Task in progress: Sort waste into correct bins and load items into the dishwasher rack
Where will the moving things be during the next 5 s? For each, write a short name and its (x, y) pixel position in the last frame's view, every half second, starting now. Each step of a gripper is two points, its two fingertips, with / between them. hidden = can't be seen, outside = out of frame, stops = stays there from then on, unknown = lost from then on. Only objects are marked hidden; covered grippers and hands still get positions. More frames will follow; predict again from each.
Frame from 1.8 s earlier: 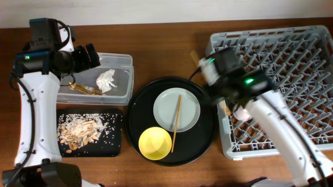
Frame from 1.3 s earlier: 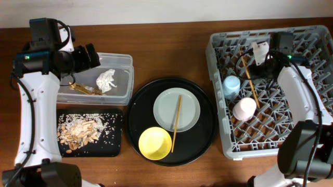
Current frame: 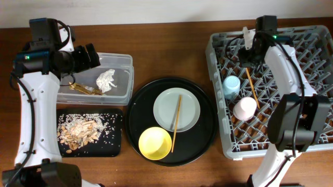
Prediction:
wooden chopstick: (176, 124) (176, 124) (176, 124) (176, 124) (176, 124) (176, 124) (176, 124) (176, 124) (251, 70) (258, 68) (249, 78)
robot's right gripper: (243, 60)/(248, 59) (241, 62)/(246, 61) (245, 61)/(245, 61) (252, 46)/(252, 46) (242, 52)/(253, 50) (173, 90)/(188, 90) (168, 119)/(172, 119) (176, 125)/(177, 126) (248, 67)/(248, 67) (254, 71)/(255, 71) (230, 78)/(236, 78)

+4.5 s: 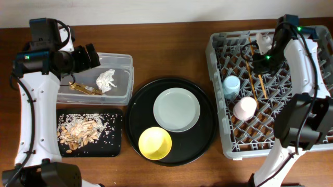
wooden chopstick: (258, 68) (249, 78) stops
yellow bowl: (155, 143) (155, 143) (155, 143) (155, 143) (155, 143) (156, 142) (186, 100) (250, 47) (254, 46) (259, 54) (260, 59)
robot's right gripper: (254, 71)/(255, 71) (230, 78)/(236, 78) (153, 136)/(157, 132) (150, 163)/(155, 155) (139, 159)/(148, 146) (145, 157)/(149, 152) (150, 134)/(151, 133) (259, 42)/(259, 42) (256, 46)/(256, 46) (284, 52)/(278, 60) (257, 44)/(277, 50)

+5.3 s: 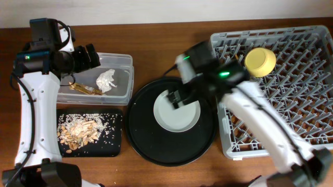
yellow bowl: (260, 62) (260, 62) (260, 62) (260, 62) (260, 62) (260, 63) (260, 63) (260, 63) (265, 62) (273, 60) (278, 59)
pale grey plate: (177, 110) (177, 110) (177, 108) (237, 83) (256, 75) (262, 101) (265, 117) (265, 117) (265, 106) (265, 92) (265, 82)
grey dishwasher rack: (275, 91) (275, 91) (275, 91) (275, 91) (275, 91) (275, 91) (275, 91) (275, 91) (278, 91) (282, 91) (284, 91)
light blue cup: hidden (231, 87) (231, 87) (231, 87) (231, 87) (231, 87) (231, 87) (231, 87) (234, 83) (238, 78) (241, 74)
pink cup: hidden (245, 109) (245, 109) (245, 109) (245, 109) (245, 109) (245, 109) (245, 109) (246, 105) (247, 100) (248, 97)
robot's right gripper: (168, 100)/(190, 91) (153, 122)/(160, 118) (158, 121)/(158, 121) (248, 82)/(249, 82) (259, 73)/(259, 73) (267, 73)/(271, 73) (280, 94)/(286, 99) (269, 102)/(284, 106) (258, 109)/(259, 109) (265, 81)/(266, 80) (257, 84)/(262, 84)

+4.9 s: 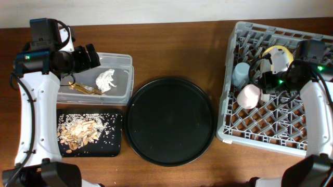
yellow bowl: (278, 59) (278, 59) (278, 59) (278, 59) (274, 60) (269, 61) (264, 62) (263, 62) stops
pale grey plate: (265, 82) (265, 82) (265, 82) (265, 82) hidden hidden hidden hidden hidden (257, 92) (257, 92)
grey dishwasher rack: (284, 91) (284, 91) (284, 91) (284, 91) (282, 91) (279, 91) (276, 91) stops
light blue cup: (241, 74) (241, 74) hidden hidden hidden hidden hidden hidden hidden (231, 85) (231, 85)
pink cup: (248, 97) (248, 97) (248, 97) (248, 97) (247, 99) (245, 102) (243, 105) stops
robot's right gripper: (259, 82)/(260, 82) (259, 75)/(277, 73) (217, 72)/(232, 73) (225, 77)/(233, 78) (228, 84)/(230, 84) (227, 91)/(227, 91) (220, 98)/(221, 98) (220, 100)/(222, 100) (206, 62)/(233, 58) (211, 57)/(240, 53) (269, 104)/(307, 102)

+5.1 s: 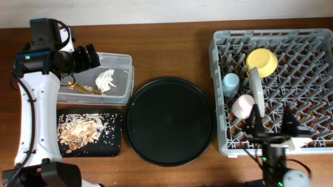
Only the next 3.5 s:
robot's left gripper: (72, 67)/(98, 58) (72, 67)/(98, 58) (72, 67)/(98, 58) (62, 95)/(95, 87) (81, 115)/(107, 112) (94, 117)/(122, 120) stops
robot's right gripper: (256, 104)/(286, 106) (237, 112)/(264, 113) stops

